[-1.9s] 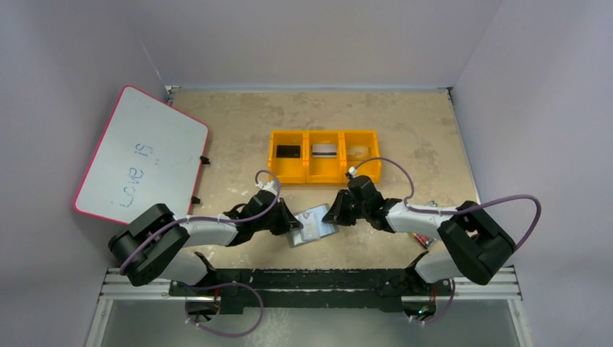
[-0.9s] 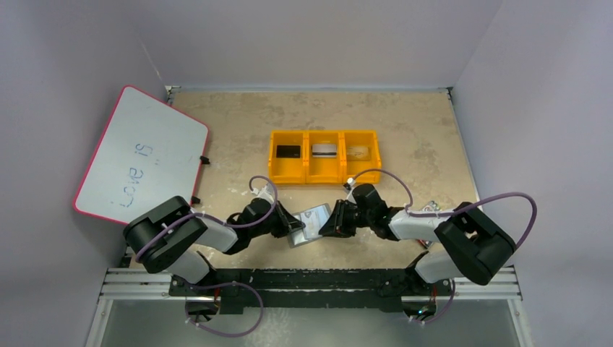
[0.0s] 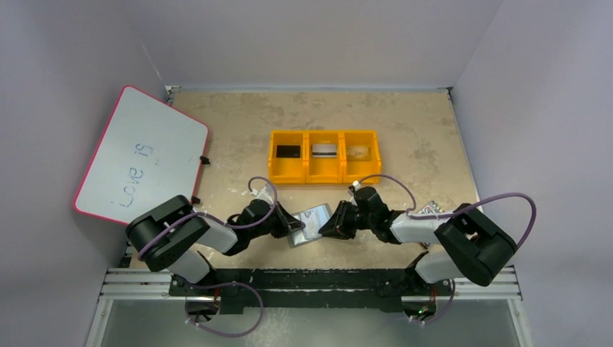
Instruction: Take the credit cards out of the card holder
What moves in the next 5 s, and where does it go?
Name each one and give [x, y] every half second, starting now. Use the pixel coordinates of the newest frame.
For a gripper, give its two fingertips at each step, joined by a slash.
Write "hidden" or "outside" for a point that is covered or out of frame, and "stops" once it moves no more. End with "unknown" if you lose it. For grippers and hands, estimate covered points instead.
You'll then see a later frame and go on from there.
silver credit card: [312, 222] [311, 220] [313, 217] [313, 218] [309, 221] [320, 221] [324, 220] stops
robot's left gripper: [303, 224]/[303, 224] [302, 222]/[302, 221] [302, 221]/[303, 221] [288, 219]/[296, 216] [284, 222]/[287, 221] [287, 220]/[288, 220] [282, 220]/[284, 219] [293, 198]/[298, 196] [294, 216]/[300, 215] [286, 225]/[290, 225] [288, 224]/[291, 224]
robot's right gripper: [319, 231]/[321, 232] [321, 227]/[321, 227] [314, 210]/[318, 211] [314, 211]/[320, 213] [312, 215]/[318, 217] [301, 208]/[306, 210] [320, 211]/[327, 213] [324, 217]/[332, 219] stops

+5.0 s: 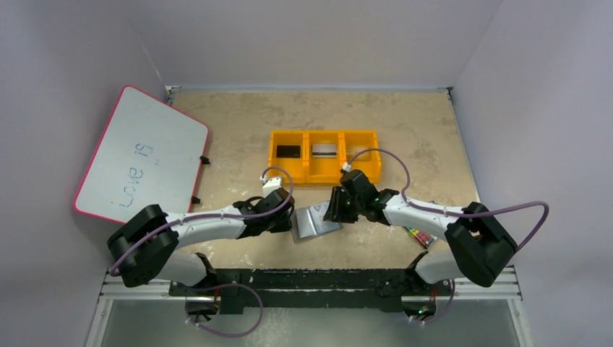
silver credit card: [324, 218] [320, 217] [312, 218] [308, 219] [306, 220] [305, 220] [305, 220] [305, 220] [300, 220] [294, 205] [292, 195]
robot's left gripper: [288, 224]/[291, 224] [288, 224]/[290, 224] [288, 224]/[290, 224] [288, 224]/[290, 224] [288, 224]/[289, 224] [280, 213]/[288, 210] [290, 225]/[297, 222] [298, 227]/[299, 227] [297, 223]/[297, 223] [292, 203]/[292, 203] [290, 200]/[291, 200]
robot's right gripper: [325, 218]/[331, 219] [321, 219]/[328, 219] [308, 221]/[315, 222] [309, 218]/[316, 220] [303, 223]/[310, 225] [308, 220]/[313, 221] [308, 220]/[313, 221] [308, 220]/[313, 221] [315, 217]/[320, 218] [327, 205]/[334, 207] [321, 215]/[322, 215]

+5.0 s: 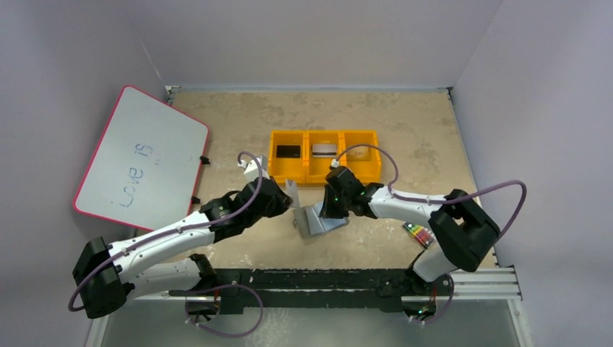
silver credit card: [292, 195] [299, 175] [312, 177] [316, 178] [327, 168] [331, 154] [326, 151] hidden hidden hidden hidden
robot's left gripper: [290, 200]/[291, 199] [296, 182]/[296, 182] [312, 187]/[312, 187] [314, 188]/[315, 188] [295, 190]/[304, 186] [271, 204]/[285, 199] [268, 204]/[285, 198] [266, 204]/[284, 198] [261, 204]/[280, 197] stops
robot's right gripper: [321, 214]/[322, 214] [319, 180]/[331, 181] [321, 178]/[326, 178] [322, 176]/[322, 176] [330, 165]/[330, 165] [339, 147]/[339, 147] [328, 142]/[328, 142] [321, 147]/[321, 147] [322, 145]/[322, 145] [320, 149]/[321, 140] [319, 149]/[320, 139]

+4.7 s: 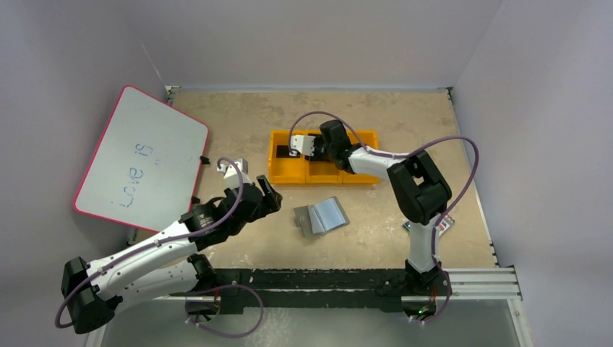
robot's left gripper: [260, 202]/[279, 196] [261, 203]/[280, 197] [264, 205]/[283, 199] [288, 211]/[306, 205] [294, 220]/[305, 217] [292, 220]/[297, 219] [291, 219]/[295, 219] [291, 220]/[295, 219] [291, 219]/[295, 219] [291, 219]/[295, 219] [285, 208]/[294, 207]
robot's right gripper: [319, 150]/[320, 141] [319, 147]/[320, 137] [321, 135]/[326, 124] [335, 185]/[346, 183] [335, 213]/[344, 214] [334, 216]/[342, 216] [331, 215]/[338, 216] [328, 218]/[334, 218] [325, 213]/[330, 213] [323, 215]/[329, 215] [332, 209]/[339, 210]

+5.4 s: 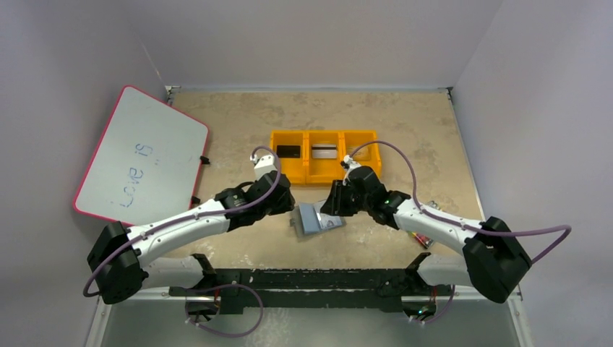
robot's left gripper: [283, 202]/[293, 200] [285, 198]/[296, 196] [295, 194]/[306, 190] [316, 204]/[329, 200] [310, 215]/[324, 210] [313, 217]/[322, 214] [316, 216]/[323, 214] [317, 217]/[320, 215] stops
robot's right gripper: [321, 210]/[327, 210] [313, 219]/[317, 219] [326, 203]/[333, 203] [356, 192]/[372, 200] [340, 204]/[351, 207] [333, 213]/[338, 214] [333, 214]/[336, 214] [333, 214]/[334, 214] stops

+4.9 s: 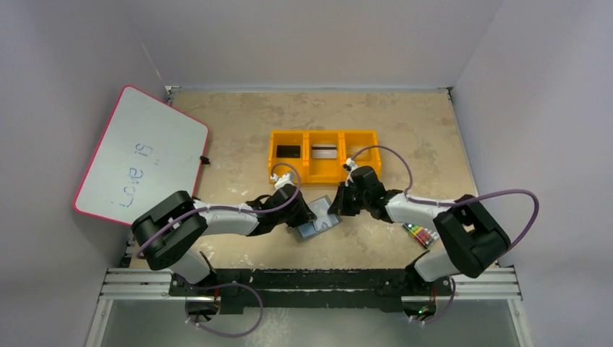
robot's left gripper: [314, 218]/[315, 217] [314, 218]/[316, 218] [312, 218]/[313, 218] [310, 218]/[311, 218] [306, 219]/[308, 219] [304, 220]/[305, 220] stops
robot's right gripper: [329, 211]/[329, 211] [326, 212]/[326, 212] [324, 213]/[324, 213] [325, 211]/[325, 211] [324, 210]/[324, 210] [324, 209]/[324, 209] [315, 202]/[315, 202] [315, 206]/[315, 206] [314, 206]/[314, 206] [313, 209]/[316, 209] [312, 217]/[312, 217]

